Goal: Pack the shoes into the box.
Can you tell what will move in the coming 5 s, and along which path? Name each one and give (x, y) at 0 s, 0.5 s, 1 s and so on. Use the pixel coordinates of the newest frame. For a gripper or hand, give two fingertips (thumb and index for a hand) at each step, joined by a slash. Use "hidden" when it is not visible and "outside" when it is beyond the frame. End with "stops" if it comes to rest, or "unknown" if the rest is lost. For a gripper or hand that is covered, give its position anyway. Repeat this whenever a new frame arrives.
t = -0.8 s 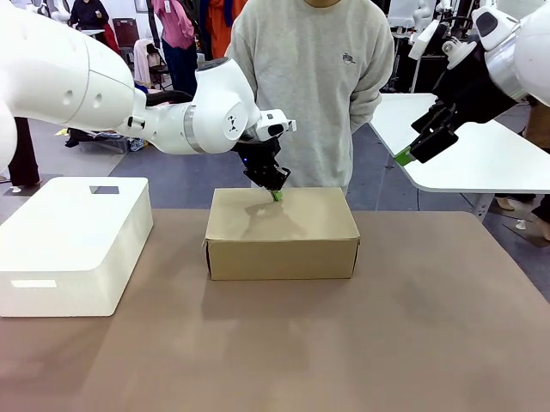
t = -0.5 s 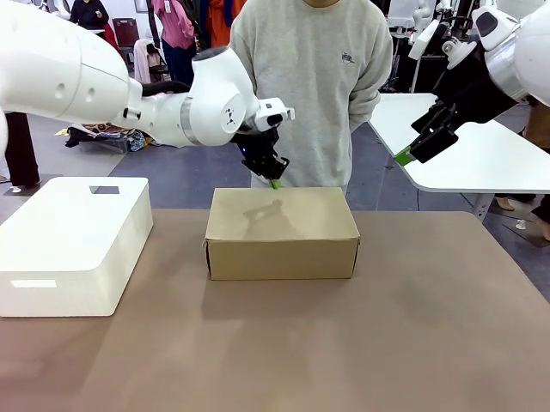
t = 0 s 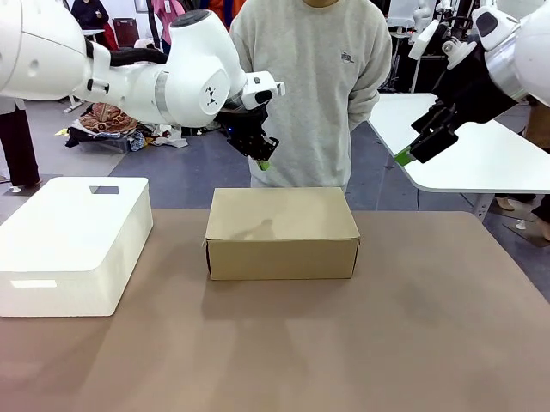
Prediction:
brown cardboard shoe box: (282, 233) (282, 233) (282, 233) (282, 233) (282, 233) (282, 233) (311, 209) (423, 142) (433, 144) (443, 146) (449, 147)
hand on the left: outside outside outside (229, 185)/(224, 193) (217, 175)/(211, 188) (218, 197)/(207, 222) (241, 175)/(234, 204) (397, 135)/(411, 161) (395, 145)/(403, 164) (394, 155)/(395, 167) (393, 161)/(390, 169)
hand on the right: outside outside outside (348, 189)/(348, 196) (345, 177)/(343, 189) (345, 196)/(356, 220) (355, 165)/(369, 180) (378, 124)/(405, 102) outside outside outside
robot's left gripper: (268, 169)/(268, 169) (271, 171)/(270, 171) (270, 171)/(269, 171) (236, 181)/(234, 181) (198, 181)/(183, 173) (188, 165)/(164, 146) (190, 159)/(164, 140) stops

